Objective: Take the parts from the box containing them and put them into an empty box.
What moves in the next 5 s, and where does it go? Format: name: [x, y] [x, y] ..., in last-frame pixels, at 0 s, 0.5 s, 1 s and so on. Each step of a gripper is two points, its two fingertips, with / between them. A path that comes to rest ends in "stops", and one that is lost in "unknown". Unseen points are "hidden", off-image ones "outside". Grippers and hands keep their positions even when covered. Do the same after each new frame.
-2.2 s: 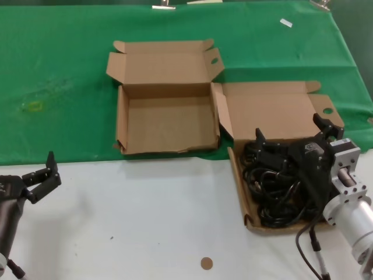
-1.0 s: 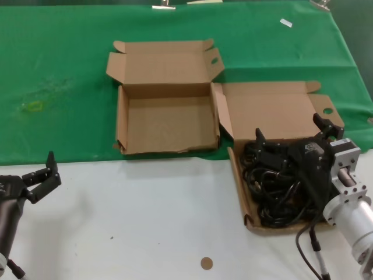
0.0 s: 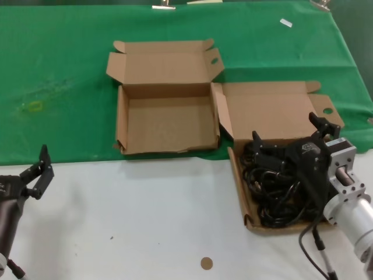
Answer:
black bundled power cord: [287, 178] [287, 178] [287, 178] [287, 178] [287, 178] [287, 178] [287, 177] [287, 172] [285, 163] [268, 136] [228, 113]
robot's left gripper: outside/[46, 149] [9, 147]/[35, 145] [17, 145]/[27, 145] [20, 145]/[25, 145] stops
robot's right gripper: [257, 135]/[311, 117] [262, 148]/[311, 119] [268, 173]/[303, 126] [294, 192]/[312, 136] [314, 212]/[315, 153] [311, 199]/[306, 147] [305, 192]/[299, 153] [298, 181]/[294, 159] [298, 165]/[296, 155] [281, 139]/[279, 129] [238, 115]/[237, 105]

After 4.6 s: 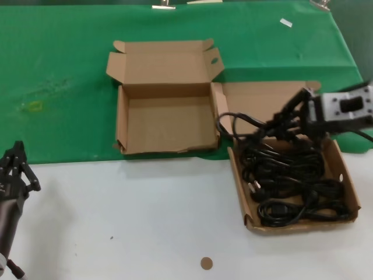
black bundled power cord: [264, 130] [219, 109] [193, 103] [168, 97] [162, 101] [162, 107] [161, 112] stops
robot's left gripper: [20, 145]/[25, 145] [20, 145]/[25, 145] [20, 145]/[25, 145] [20, 145]/[25, 145] [20, 145]/[25, 145] [20, 145]/[25, 145] [20, 145]/[25, 145] [14, 146]/[30, 145] [1, 150]/[42, 147] outside/[49, 150] outside/[53, 152]
robot's right gripper: [274, 134]/[272, 124] [228, 113]/[227, 103] [192, 110]/[191, 101] [170, 101]/[169, 92] [171, 97]/[170, 87] [177, 97]/[175, 80] [177, 103]/[175, 69] [168, 117]/[177, 71] [172, 124]/[196, 79] [193, 127]/[230, 92] [227, 131]/[275, 107]

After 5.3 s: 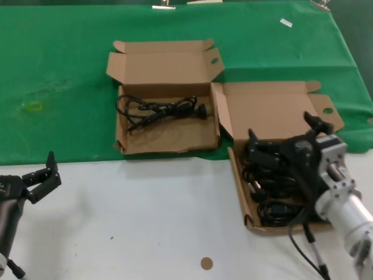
robot's right gripper: [252, 133]/[305, 116] [262, 133]/[317, 119] stops

